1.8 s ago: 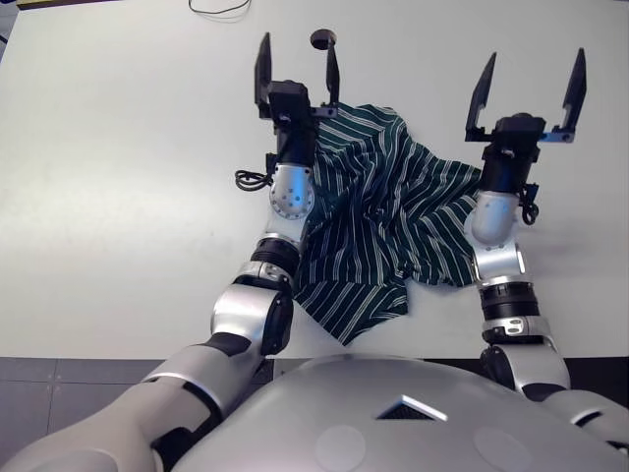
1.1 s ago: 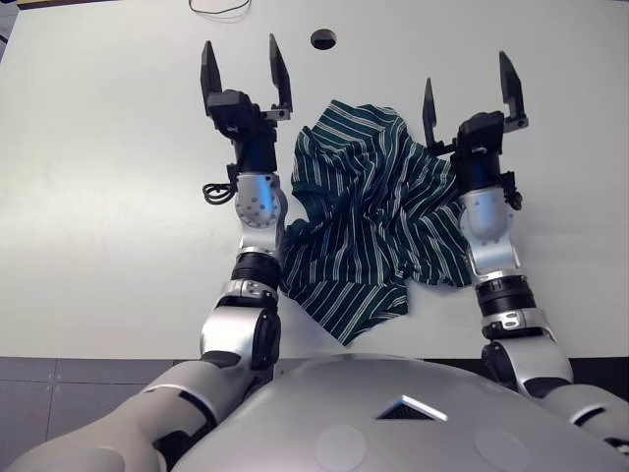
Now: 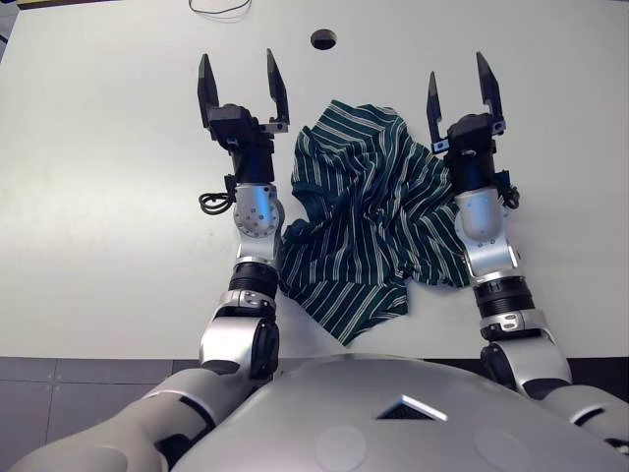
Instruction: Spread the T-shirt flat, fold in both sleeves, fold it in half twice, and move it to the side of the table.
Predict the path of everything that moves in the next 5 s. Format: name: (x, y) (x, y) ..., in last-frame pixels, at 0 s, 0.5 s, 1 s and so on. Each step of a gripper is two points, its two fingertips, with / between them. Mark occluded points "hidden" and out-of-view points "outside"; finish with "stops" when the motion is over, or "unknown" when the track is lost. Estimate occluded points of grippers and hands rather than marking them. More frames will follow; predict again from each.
green striped T-shirt: (383, 218) (383, 218) (383, 216) (421, 194) (464, 172) (463, 171) (441, 170) (368, 168) (368, 168) (348, 188) (329, 204)
left gripper: (204, 54)/(268, 49) (203, 42)/(268, 36) (207, 31)/(274, 27) (188, 24)/(260, 25) (218, 37)/(280, 60) (327, 96)/(352, 133) (342, 157)/(342, 165) (260, 120)/(260, 127) (362, 191)/(362, 196) (329, 260)/(329, 265) (319, 249)/(319, 254)
right gripper: (432, 72)/(479, 52) (383, 112)/(400, 100) (362, 136)/(362, 128) (442, 134)/(443, 127) (547, 80)/(550, 76) (572, 0)/(580, 0) (535, 0)/(544, 0) (491, 5)/(500, 4) (480, 19)/(486, 14) (460, 0)/(466, 0) (430, 49)/(441, 31)

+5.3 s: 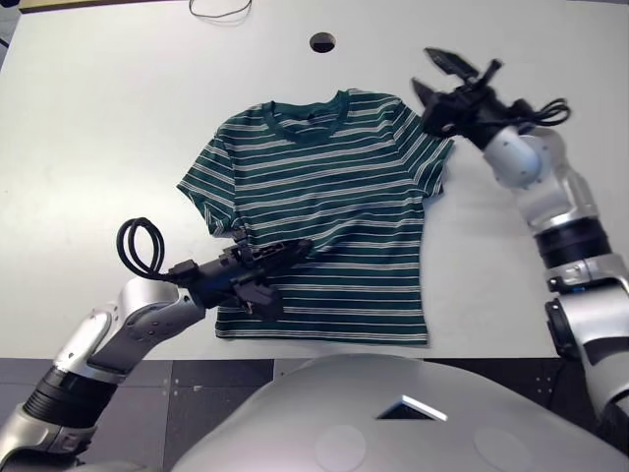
green striped T-shirt: (318, 214) (325, 209) (336, 202) (336, 202) (336, 202) (336, 202) (336, 202) (336, 202) (338, 202) stops
left gripper: (313, 243)/(313, 248) (230, 85)/(236, 88) (161, 89)/(167, 91) (173, 171)/(183, 188) (190, 154)/(195, 188) (211, 119)/(212, 160) (217, 120)/(216, 151) (211, 130)/(212, 146) (222, 130)/(224, 136) (255, 114)/(259, 123) (276, 103)/(287, 129)
right gripper: (413, 79)/(426, 49) (362, 126)/(362, 110) (356, 87)/(367, 54) (443, 34)/(514, 9) (445, 39)/(516, 0) (440, 49)/(506, 0) (443, 54)/(507, 4) (446, 61)/(510, 10) (447, 69)/(510, 19) (459, 84)/(517, 37) (515, 126)/(555, 81)

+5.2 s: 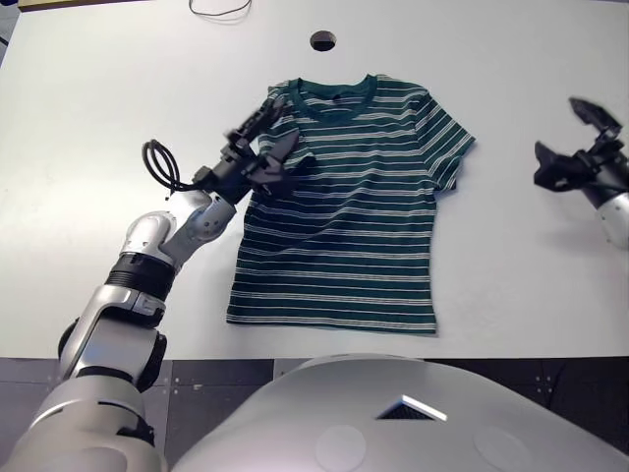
left gripper: (284, 98)/(299, 131) (272, 108)/(289, 141) (253, 93)/(276, 134) (200, 42)/(247, 90) (133, 0)/(214, 43) (143, 10)/(220, 56) (154, 28)/(225, 72) (167, 45)/(232, 86) (190, 157)/(228, 201) (230, 222)/(235, 266) (241, 248)/(233, 292)
right gripper: (538, 143)/(570, 98) (493, 155)/(500, 116) (474, 154)/(475, 114) (463, 148)/(462, 110) (458, 141)/(459, 133) (461, 134)/(462, 128) (416, 139)/(418, 133) (385, 141)/(387, 122) (459, 204)/(471, 171) (445, 307)/(440, 280) (425, 340)/(410, 315)

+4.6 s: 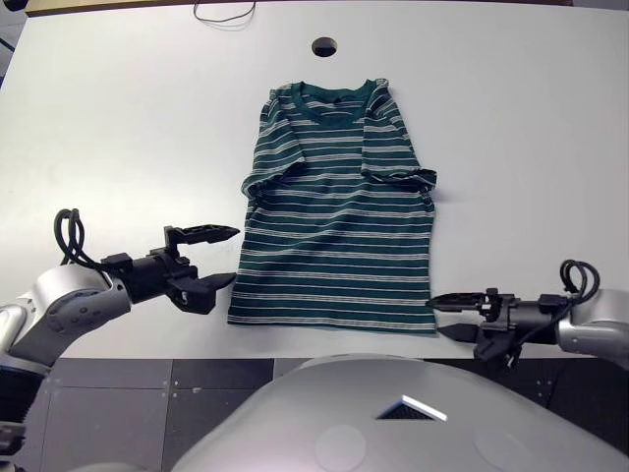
green striped T-shirt: (333, 208) (334, 208) (340, 208) (342, 207) (342, 207) (341, 207) (339, 207) (342, 188) (344, 154) (344, 136) (344, 135)
left gripper: (239, 231)/(237, 275) (244, 252)/(237, 294) (263, 275)/(255, 303) (271, 286)/(267, 299) (272, 285)/(270, 291) (272, 282)/(270, 288) (272, 282)/(270, 288) (265, 248)/(265, 254) (250, 149)/(253, 155) (246, 90)/(257, 98) (229, 48)/(264, 74)
right gripper: (436, 329)/(427, 304) (426, 337)/(411, 311) (430, 320)/(416, 295) (455, 300)/(443, 273) (448, 295)/(435, 269) (423, 299)/(416, 284) (415, 299)/(414, 294) (421, 250)/(421, 244) (427, 121)/(430, 114) (415, 84)/(423, 73) (396, 83)/(418, 43)

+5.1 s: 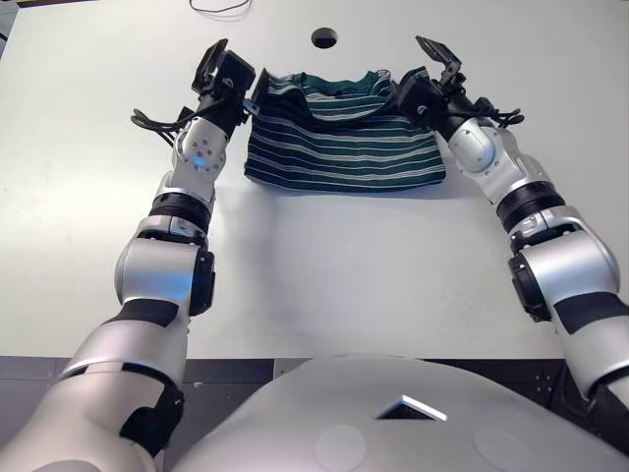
green striped T-shirt: (344, 135) (344, 135) (344, 135) (345, 183) (346, 231) (347, 229) (348, 227) (349, 225) (348, 224) (347, 222) (340, 222)
left gripper: (226, 39)/(265, 69) (187, 63)/(248, 71) (118, 38)/(187, 43) (116, 51)/(186, 54) (114, 63)/(185, 64) (170, 97)/(221, 112) (225, 132)/(257, 160) (281, 166)/(293, 208) (236, 133)/(266, 175) (191, 100)/(240, 142) (279, 132)/(300, 177)
right gripper: (392, 83)/(417, 37) (327, 158)/(334, 115) (395, 130)/(405, 77) (360, 204)/(359, 164) (324, 278)/(313, 251) (320, 249)/(311, 219) (316, 219)/(308, 187) (313, 190)/(306, 154) (340, 184)/(341, 145) (368, 178)/(375, 135) (356, 206)/(358, 170)

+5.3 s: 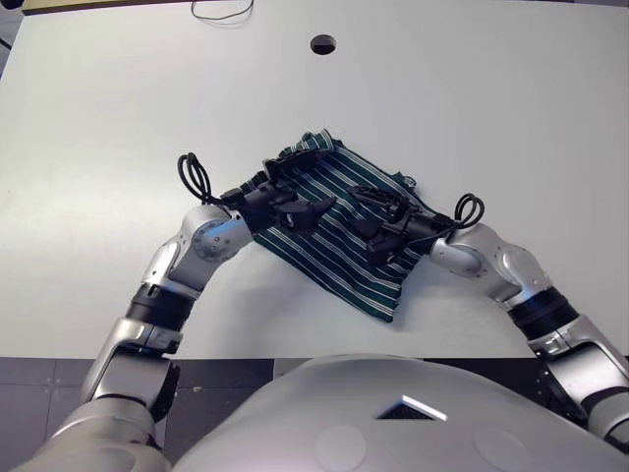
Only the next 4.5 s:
green striped T-shirt: (336, 222) (330, 219) (326, 216) (311, 203) (374, 162) (374, 162) (374, 162) (374, 162) (374, 162) (374, 190)
left gripper: (332, 150)/(336, 199) (269, 91)/(289, 140) (104, 0)/(196, 0) (48, 0)/(152, 0) (92, 22)/(177, 39) (191, 87)/(236, 114) (290, 153)/(295, 188) (329, 192)/(320, 218) (328, 202)/(323, 212) (322, 231)/(321, 237)
right gripper: (349, 223)/(348, 191) (346, 222)/(343, 190) (292, 113)/(300, 55) (292, 161)/(287, 126) (381, 118)/(413, 83) (401, 152)/(415, 119) (421, 186)/(417, 156) (422, 199)/(413, 180) (414, 196)/(410, 187) (419, 221)/(418, 216)

